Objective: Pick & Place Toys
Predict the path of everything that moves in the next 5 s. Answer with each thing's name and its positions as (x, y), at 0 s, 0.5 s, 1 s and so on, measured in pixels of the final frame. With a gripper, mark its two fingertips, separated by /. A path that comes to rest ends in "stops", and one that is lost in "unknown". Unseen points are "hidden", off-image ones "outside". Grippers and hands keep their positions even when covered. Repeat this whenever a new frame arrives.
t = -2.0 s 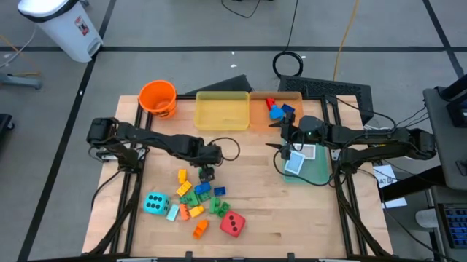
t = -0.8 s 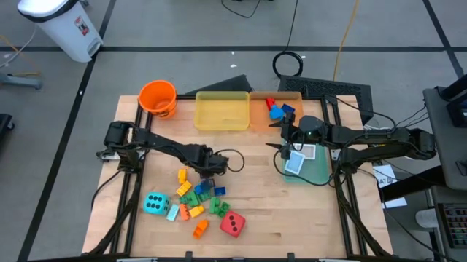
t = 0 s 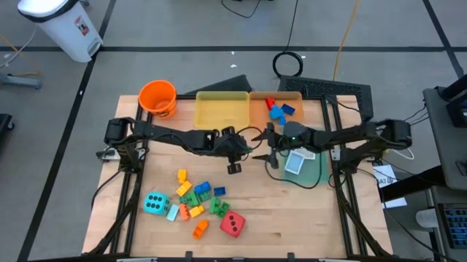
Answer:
dark green brick: (247, 149) (247, 151) (250, 151) (277, 121) (289, 113) (292, 120) (292, 120) (292, 120) (292, 120) hidden hidden
robot's left gripper: (244, 149)/(245, 153) (243, 150)/(244, 154) (245, 149)/(247, 158) (245, 142)/(250, 158) (245, 138)/(251, 153) (245, 138)/(251, 153) (235, 135)/(242, 151) (193, 159)/(206, 167) (171, 177)/(187, 179) (176, 179)/(191, 180) (189, 170)/(196, 170)
robot's right gripper: (252, 156)/(251, 141) (245, 157)/(244, 148) (249, 150)/(249, 148) (283, 112)/(284, 111) (286, 113)/(290, 110) (282, 116)/(289, 108) (278, 122)/(282, 114) (275, 127)/(278, 117) (274, 127)/(277, 118) (272, 132)/(274, 122) (271, 133)/(273, 123)

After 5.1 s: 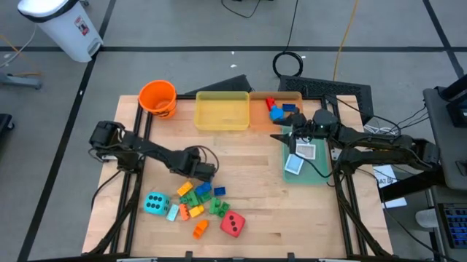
yellow block: hidden (229, 154) (238, 150) (242, 153) (242, 159) (248, 150) (259, 132) (269, 114) (268, 119) stops
robot's left gripper: (193, 168)/(199, 168) (217, 157)/(222, 159) (240, 151)/(242, 154) (243, 155)/(244, 158) (243, 157)/(244, 161) (246, 149)/(247, 155) (243, 135)/(246, 147) (226, 126)/(230, 133) (225, 129)/(229, 136) (225, 158)/(226, 168) (203, 182)/(206, 191)
robot's right gripper: (271, 133)/(273, 123) (271, 137)/(272, 126) (260, 152)/(260, 140) (244, 156)/(242, 145) (243, 163)/(242, 157) (245, 163)/(244, 160) (264, 122)/(266, 119) (269, 115)/(271, 113) (262, 119)/(266, 112) (260, 133)/(263, 118) (260, 137)/(263, 123)

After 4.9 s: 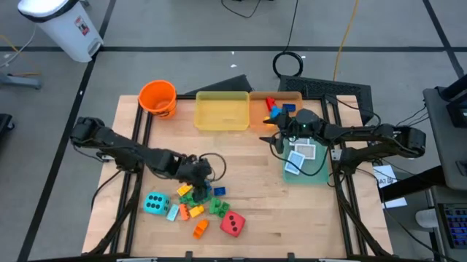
large blue block: (203, 188) hidden hidden (210, 170) (211, 170) hidden (211, 170) (211, 170) (211, 170) (211, 170) (218, 162)
robot's left gripper: (207, 178)/(210, 188) (201, 185)/(205, 194) (204, 177)/(208, 184) (223, 157)/(226, 165) (219, 154)/(225, 168) (198, 161)/(204, 176) (193, 153)/(202, 166) (197, 153)/(205, 164) (205, 165)/(211, 179) (209, 168)/(212, 176) (216, 163)/(218, 169)

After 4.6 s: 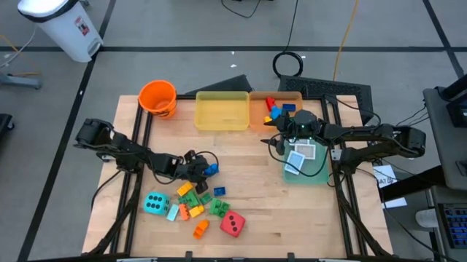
large blue block: (211, 170) (220, 160) (230, 153) (242, 150) (253, 147) (255, 146) (255, 146) (259, 139) (264, 126) (264, 114) (259, 106)
robot's left gripper: (209, 169)/(211, 174) (218, 161)/(220, 167) (228, 148)/(230, 154) (236, 142)/(238, 148) (252, 145)/(253, 152) (253, 144)/(254, 151) (253, 145)/(254, 151) (242, 142)/(244, 153) (218, 135)/(221, 147) (198, 128)/(202, 138) (196, 129)/(199, 138)
robot's right gripper: (261, 139)/(264, 125) (261, 139)/(263, 125) (261, 147)/(260, 133) (260, 149)/(258, 134) (259, 152)/(258, 137) (257, 154)/(255, 142) (254, 150)/(254, 146) (258, 144)/(258, 140) (265, 130)/(265, 126) (267, 115)/(269, 112) (257, 110)/(259, 107)

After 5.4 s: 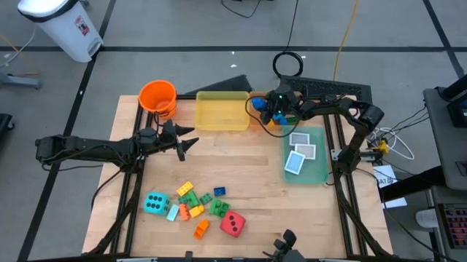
small blue block: (220, 191) (220, 191) (220, 191) (220, 191) (220, 191) (220, 180) (220, 171) (220, 169) (220, 168) (220, 167) (241, 157)
robot's left gripper: (195, 129)/(199, 139) (196, 128)/(199, 137) (196, 129)/(199, 137) (209, 153)/(211, 164) (220, 178)/(221, 189) (219, 173)/(221, 184) (220, 156)/(224, 166) (218, 170)/(223, 180) (217, 165)/(222, 175) (220, 168)/(221, 171) (240, 156)/(241, 160)
robot's right gripper: (258, 109)/(261, 105) (259, 110)/(265, 102) (266, 146)/(265, 134) (270, 152)/(268, 140) stops

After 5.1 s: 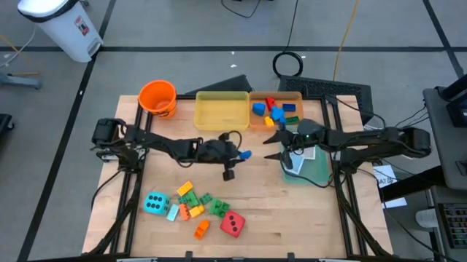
small blue block: (245, 155) (248, 151) (247, 151) (247, 151) (258, 130) (284, 113) stops
robot's left gripper: (244, 155)/(245, 160) (247, 152)/(248, 156) (247, 152)/(248, 156) (248, 149)/(250, 158) (247, 144)/(249, 154) (247, 144)/(249, 153) (247, 144)/(249, 153) (246, 143)/(248, 152) (200, 164)/(207, 175) (179, 185)/(188, 193) (179, 189)/(187, 196)
robot's right gripper: (265, 155)/(263, 144) (252, 156)/(250, 145) (249, 156)/(247, 149) (249, 152)/(249, 152) (260, 130)/(260, 130) (285, 114)/(285, 113) (290, 118)/(291, 117) (290, 117)/(297, 112) (285, 119)/(292, 112) (283, 120)/(290, 113) (281, 121)/(287, 114)

